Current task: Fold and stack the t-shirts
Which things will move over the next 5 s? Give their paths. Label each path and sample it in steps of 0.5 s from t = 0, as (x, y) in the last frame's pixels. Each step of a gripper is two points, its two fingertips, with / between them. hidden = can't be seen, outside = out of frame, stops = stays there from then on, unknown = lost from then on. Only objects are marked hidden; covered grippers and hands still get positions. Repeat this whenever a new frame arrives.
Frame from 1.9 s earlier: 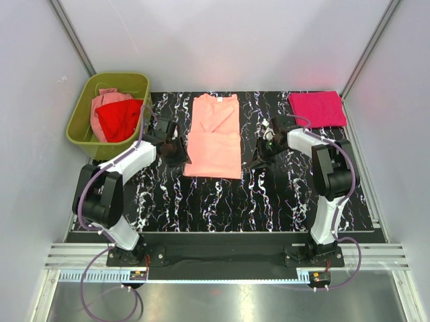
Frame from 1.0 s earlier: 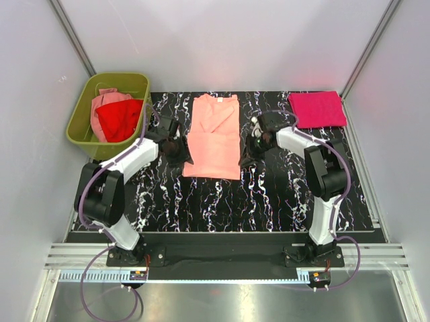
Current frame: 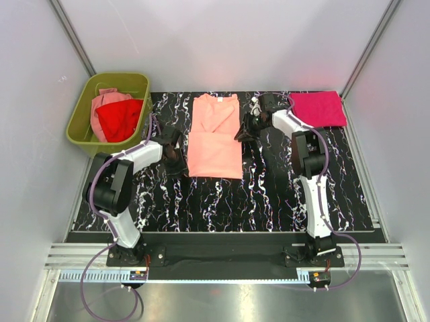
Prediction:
salmon pink t-shirt: (216, 138) (215, 138) (215, 138) (215, 138) (215, 138) (217, 144) (221, 158) (224, 161) (223, 152) (224, 144) (224, 138)
robot's left gripper: (180, 178)/(188, 175) (177, 169)/(187, 165) (181, 173)/(189, 170) (183, 174)/(189, 172) (186, 174)/(187, 173) (192, 181)/(192, 181) (191, 194)/(191, 194) (192, 197)/(192, 197) (194, 156)/(194, 156) (198, 120)/(198, 120) (203, 108)/(208, 105)
robot's right gripper: (236, 139)/(239, 141) (239, 142)/(248, 145) (240, 172)/(247, 175) (239, 176)/(245, 178) (239, 176)/(243, 178) (245, 184)/(245, 184) (252, 198)/(252, 198) (257, 198)/(257, 198) (253, 166)/(253, 166) (254, 129)/(254, 129) (250, 118)/(256, 120)

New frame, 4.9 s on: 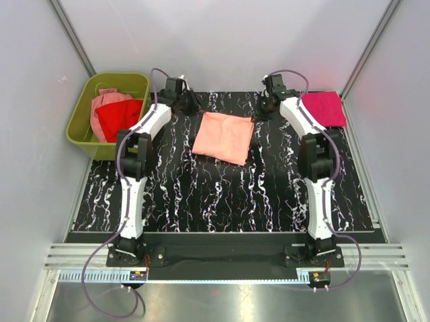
salmon pink t-shirt: (224, 138) (224, 138) (224, 138) (224, 138) (224, 138) (224, 138) (224, 138) (226, 136) (228, 140) (230, 151) (231, 155)
robot's left gripper: (204, 111)/(205, 110) (194, 110)/(201, 106) (212, 105)/(218, 104) (209, 102)/(216, 98) (194, 102)/(203, 100) (192, 149)/(199, 147) (192, 147)/(201, 146) (198, 142)/(200, 142) (201, 142)/(201, 142) (196, 163)/(200, 162) (203, 139)/(209, 137)
robot's right gripper: (252, 121)/(253, 121) (249, 118)/(259, 120) (243, 127)/(247, 128) (249, 120)/(255, 123) (247, 124)/(255, 128) (238, 153)/(246, 157) (241, 158)/(249, 160) (243, 162)/(243, 162) (245, 164)/(245, 164) (252, 182)/(253, 182) (258, 155)/(271, 161)

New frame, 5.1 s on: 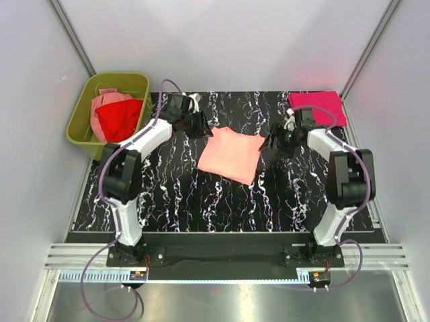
salmon pink t-shirt: (231, 155) (231, 155) (229, 152) (229, 151) (228, 151) (227, 151) (227, 147) (245, 138) (267, 135) (297, 125) (305, 116)
robot's left gripper: (206, 136)/(212, 135) (206, 137)/(213, 135) (205, 133)/(212, 131) (206, 132)/(212, 130) (206, 132)/(213, 130) (205, 133)/(212, 130) (188, 116)/(197, 114) (190, 149)/(200, 150) (194, 154)/(204, 156) (196, 155)/(206, 157) (202, 158)/(210, 160)
robot's right gripper: (260, 150)/(272, 156) (255, 137)/(268, 143) (250, 135)/(261, 141) (248, 134)/(257, 141) (249, 138)/(255, 143) (253, 143)/(253, 143) (247, 133)/(247, 133) (266, 123)/(266, 123) (290, 119)/(290, 119) (312, 107)/(312, 107) (323, 96)/(323, 96)

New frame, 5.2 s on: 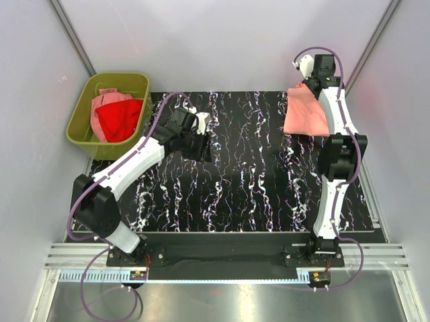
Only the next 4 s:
salmon pink t-shirt: (308, 113) (312, 108) (312, 109) (314, 108) stops
robot's left gripper: (202, 159)/(211, 161) (203, 159)/(211, 161) (203, 160)/(212, 162) (205, 162)/(213, 164) (203, 156)/(213, 159) (176, 126)/(192, 132) (160, 141)/(182, 148) (155, 144)/(178, 151) unknown
robot's right gripper: (324, 90)/(324, 90) (330, 84)/(330, 84) (329, 86)/(329, 86) (328, 84)/(337, 77) (316, 84)/(336, 76) (265, 92)/(288, 92) (265, 138)/(282, 143) (267, 142)/(284, 147) unknown

